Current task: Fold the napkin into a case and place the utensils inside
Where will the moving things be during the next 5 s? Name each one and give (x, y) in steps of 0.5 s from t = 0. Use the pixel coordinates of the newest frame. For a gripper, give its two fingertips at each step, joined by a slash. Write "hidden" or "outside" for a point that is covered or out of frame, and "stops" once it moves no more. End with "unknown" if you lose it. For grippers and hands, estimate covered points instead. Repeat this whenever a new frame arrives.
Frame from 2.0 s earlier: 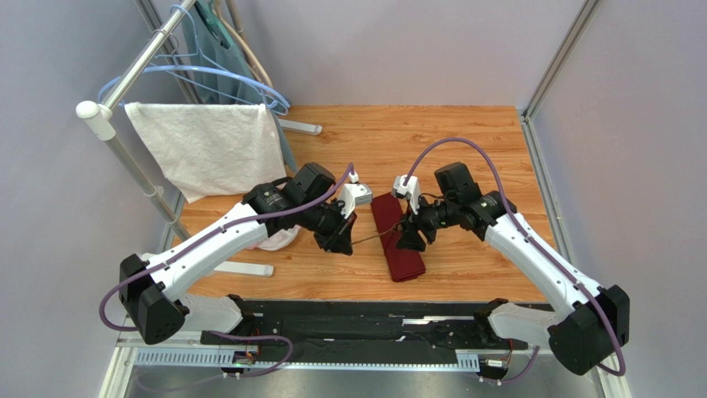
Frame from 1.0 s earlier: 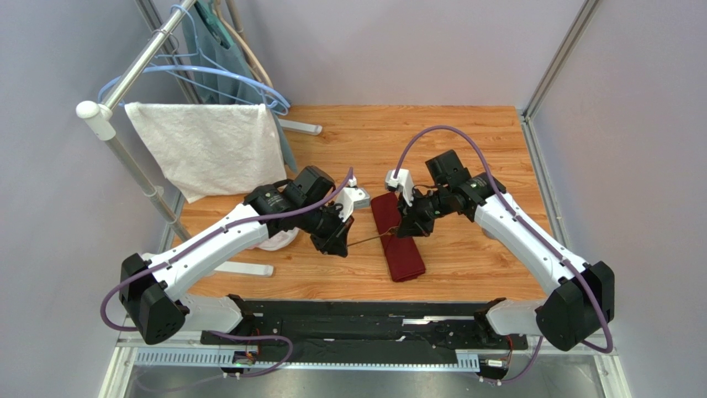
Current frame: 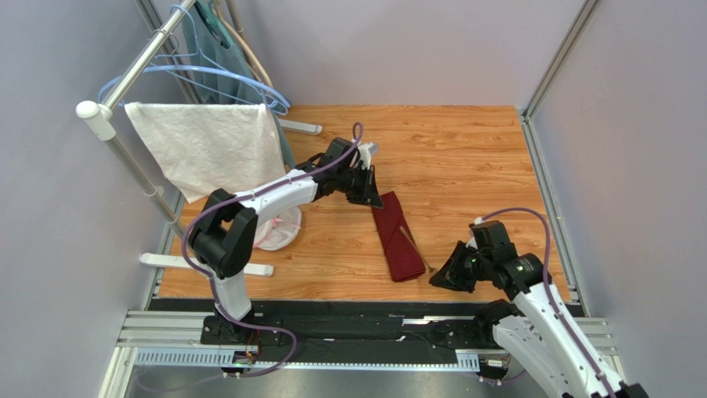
gold fork: (416, 251) (420, 255) (413, 254) (408, 254) (404, 249) (399, 243) (394, 239) stops
robot's right gripper: (431, 282)/(431, 282) (431, 287)/(431, 287) (422, 285)/(422, 285) (414, 285)/(414, 285) (410, 279)/(410, 279) (403, 272)/(403, 272) (396, 269)/(396, 269) (392, 265)/(392, 265) (388, 256)/(393, 263) (393, 259)/(398, 267) (397, 270)/(397, 270)

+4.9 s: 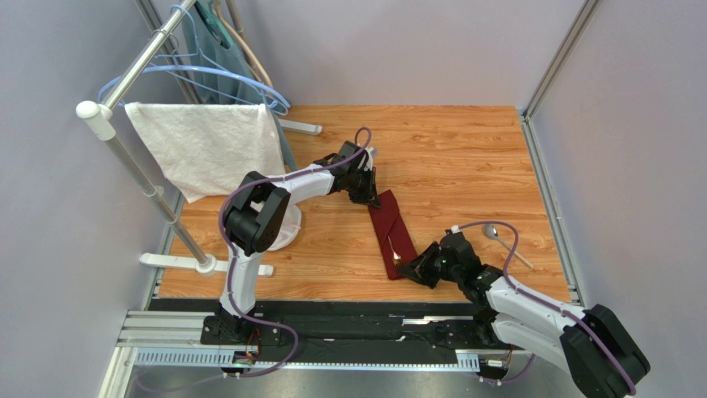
silver spoon with pale handle: (508, 245) (508, 245) (508, 245) (508, 245) (508, 245) (508, 245) (508, 245) (508, 246) (500, 243) (447, 219) (418, 214)
robot's left gripper: (380, 206)/(380, 206) (378, 198)/(378, 198) (380, 195)/(380, 195) (380, 197)/(380, 197) (379, 195)/(379, 195) (388, 187)/(391, 188) (396, 214)/(398, 215) (394, 217)/(395, 218) (396, 217)/(397, 218) (397, 217)/(404, 219) (407, 217)/(413, 216)
robot's right gripper: (398, 271)/(398, 271) (395, 265)/(395, 265) (393, 264)/(393, 264) (387, 254)/(387, 254) (382, 252)/(392, 263) (451, 223)/(473, 249) (524, 231)/(526, 261) (525, 246)/(523, 266) (522, 250)/(522, 251) (456, 202)/(456, 202) (421, 187)/(421, 187)

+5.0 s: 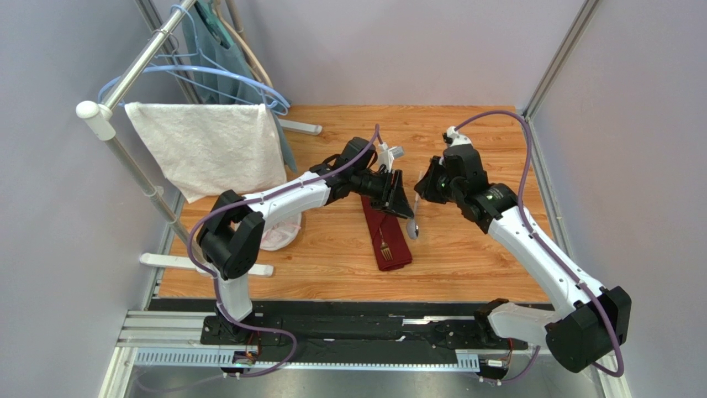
silver spoon with pale handle: (415, 213) (410, 222) (401, 200) (399, 198) (400, 203) (403, 231) (397, 244) (393, 246) (389, 235) (385, 227) (385, 223)
robot's left gripper: (408, 217)/(414, 216) (414, 213)/(414, 213) (402, 198)/(402, 198) (402, 195)/(402, 195) (402, 198)/(402, 197) (386, 167)/(386, 167) (379, 197)/(379, 197) (380, 193)/(380, 193) (380, 193)/(380, 193) (384, 185)/(384, 185) (382, 190)/(382, 190)
robot's right gripper: (419, 188)/(420, 188) (410, 195)/(425, 197) (399, 234)/(410, 236) (402, 228)/(407, 233) (403, 224)/(403, 224) (410, 258)/(410, 258) (405, 269)/(405, 269) (402, 267)/(402, 267) (397, 254)/(397, 254) (393, 245)/(393, 245) (389, 238)/(393, 243)

